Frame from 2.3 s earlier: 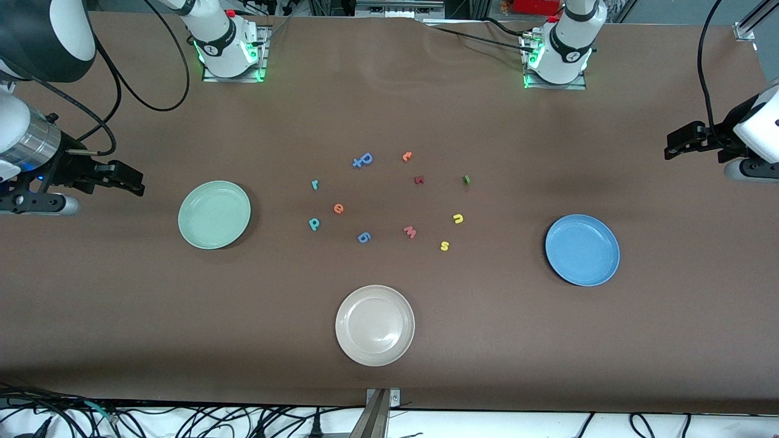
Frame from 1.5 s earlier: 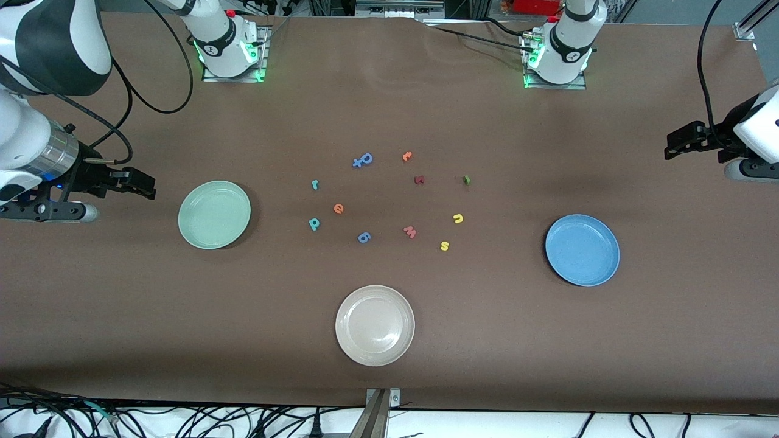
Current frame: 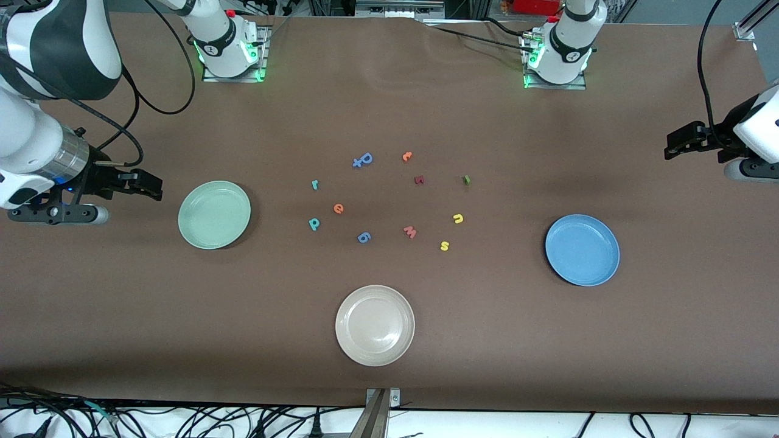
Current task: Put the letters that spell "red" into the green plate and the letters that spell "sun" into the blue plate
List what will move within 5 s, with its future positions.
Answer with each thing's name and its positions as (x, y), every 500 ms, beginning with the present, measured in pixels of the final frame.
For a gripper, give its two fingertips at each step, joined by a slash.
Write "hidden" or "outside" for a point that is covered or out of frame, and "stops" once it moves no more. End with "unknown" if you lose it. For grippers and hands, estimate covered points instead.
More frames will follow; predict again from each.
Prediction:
robot's right gripper: (113, 196)/(158, 197) (114, 196)/(159, 197) (114, 196)/(159, 197) (114, 196)/(159, 197) (118, 196)/(163, 197) (119, 196)/(163, 197) (119, 197)/(164, 197) (122, 196)/(166, 197) (170, 196)/(213, 198) (203, 205)/(244, 207) (262, 216)/(299, 218)

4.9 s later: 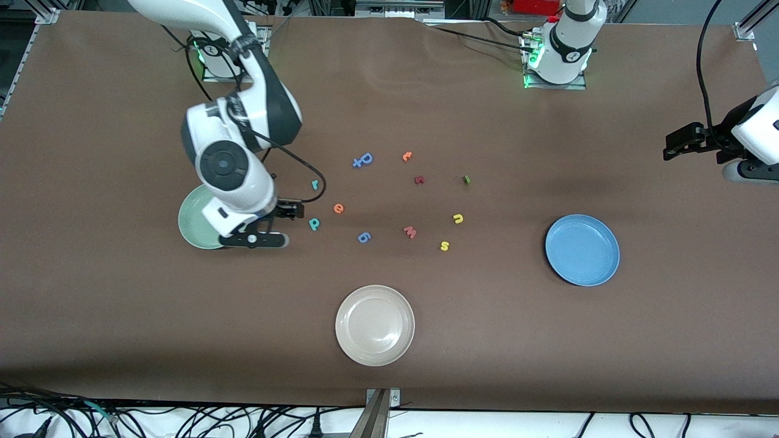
teal letter d: (314, 224) (314, 224) hidden hidden hidden hidden hidden hidden (220, 210) hidden hidden
robot's left gripper: (666, 155)/(716, 158) (666, 155)/(715, 158) (662, 156)/(712, 159) (662, 156)/(711, 159) (662, 156)/(711, 160) (661, 156)/(710, 160) (661, 157)/(710, 160) (661, 157)/(710, 161) (658, 157)/(707, 161) (653, 159)/(701, 163) (643, 160)/(691, 165)
robot's right gripper: (254, 215)/(292, 217) (275, 225)/(309, 226) (289, 225)/(322, 226) (296, 230)/(327, 232) (300, 231)/(323, 233) (310, 233)/(313, 233) (304, 229)/(307, 230) (258, 227)/(261, 227) (215, 222)/(218, 221) (218, 216)/(222, 216) (230, 210)/(258, 212)

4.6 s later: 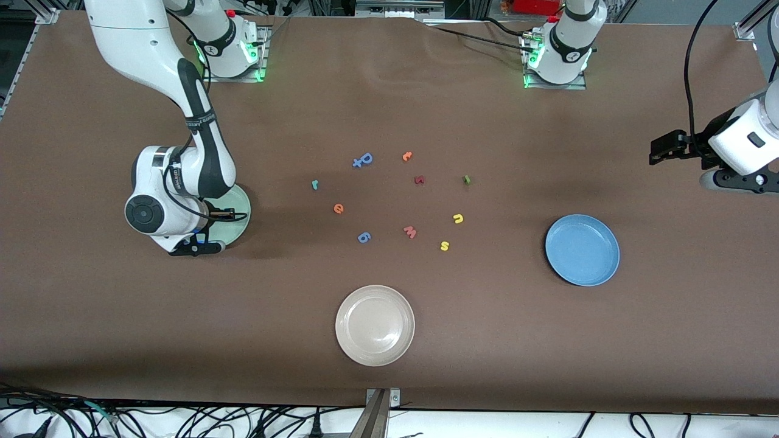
robot's left gripper: (652, 159)/(700, 164) (641, 160)/(689, 166) (613, 164)/(660, 171) (615, 166)/(661, 171) (561, 206)/(600, 213) (476, 232)/(512, 238) (441, 248)/(474, 253) (430, 252)/(461, 255) (429, 248)/(458, 252) (432, 246)/(454, 249) (437, 247)/(445, 248)
robot's right gripper: (216, 216)/(225, 216) (244, 206)/(274, 209) (293, 196)/(324, 199) (314, 202)/(344, 204) (318, 210)/(348, 212) (325, 209)/(348, 212) (334, 210)/(343, 211) (322, 207)/(332, 208) (252, 208)/(262, 208) (207, 199)/(217, 198) (201, 197)/(211, 196)

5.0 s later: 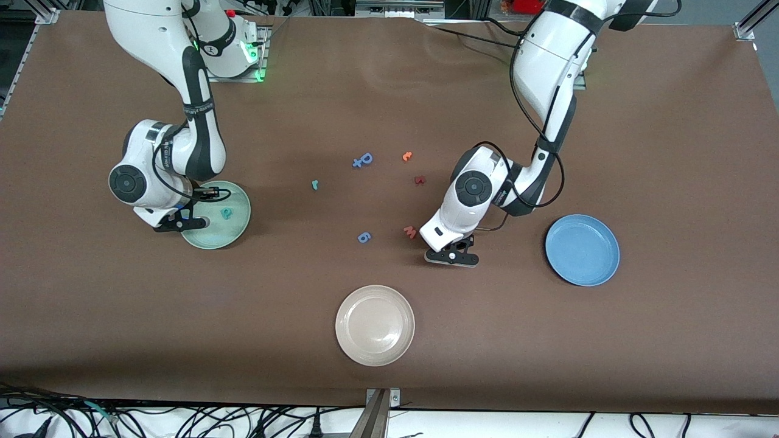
teal letter r: (315, 185) (315, 185) (315, 185) hidden hidden hidden hidden hidden hidden hidden (235, 201)
robot's left gripper: (437, 247)/(445, 248) (449, 247)/(456, 248) (519, 255)/(527, 257) (583, 250)/(594, 253) (558, 251)/(590, 259) (469, 223)/(501, 224) (449, 216)/(479, 214) (443, 215)/(471, 212) (450, 218)/(463, 217) (452, 219)/(461, 218) (479, 226)/(489, 226)
robot's right gripper: (201, 197)/(211, 196) (206, 197)/(235, 196) (271, 183)/(299, 187) (297, 184)/(324, 188) (303, 186)/(323, 189) (311, 188)/(317, 189) (306, 188)/(309, 188) (265, 192)/(268, 192) (222, 199)/(226, 199) (214, 199)/(224, 198) (195, 204)/(227, 202)

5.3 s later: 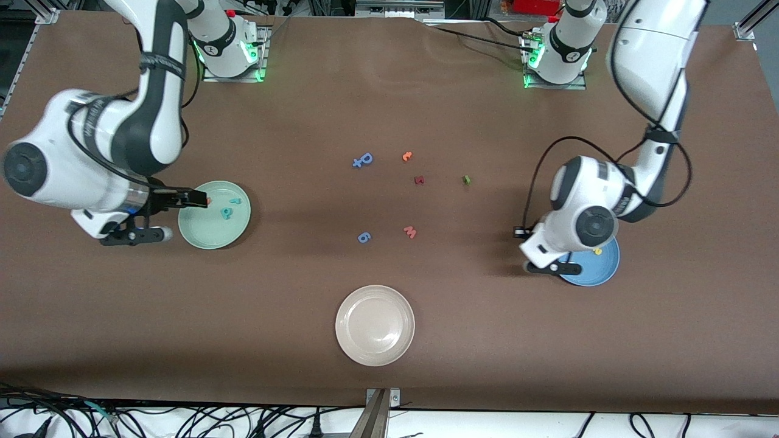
robot's left gripper: (523, 234)/(533, 235) (572, 238)/(585, 241) (538, 240)/(571, 242) (472, 213)/(502, 209) (454, 184)/(482, 177) (452, 184)/(479, 176) (457, 184)/(469, 181) (460, 183)/(465, 182) (468, 183)/(471, 182) (541, 212)/(545, 212) (581, 234)/(585, 234)
robot's right gripper: (169, 206)/(205, 204) (138, 209)/(179, 207) (121, 212)/(165, 211) (119, 216)/(160, 216) (118, 220)/(160, 221) (85, 200)/(130, 199) (93, 194)/(137, 192) (86, 177)/(131, 174) (78, 167)/(125, 164) (80, 172)/(127, 170) (62, 170)/(109, 170)

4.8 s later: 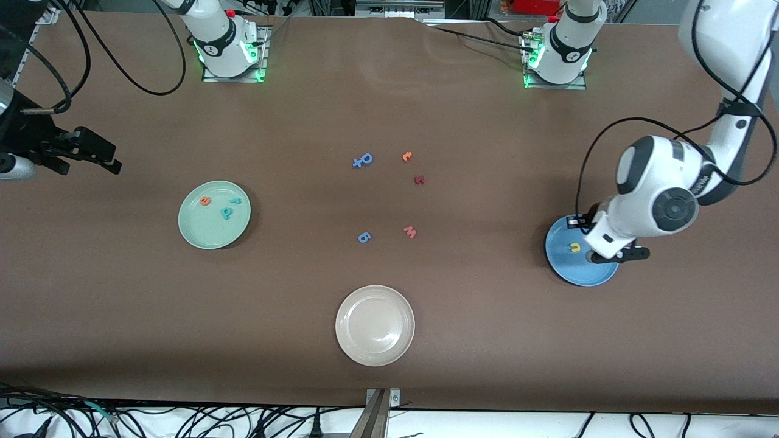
robot's left gripper: (577, 223)/(581, 222) (584, 245)/(598, 243) (611, 247)/(646, 244) (670, 193)/(713, 195) (673, 154)/(722, 155) (675, 145)/(726, 146) (669, 152)/(720, 153) (667, 154)/(718, 155) (666, 159)/(717, 160) stops
robot's right gripper: (69, 171)/(117, 170) (49, 170)/(97, 171) (39, 169)/(87, 171) stops

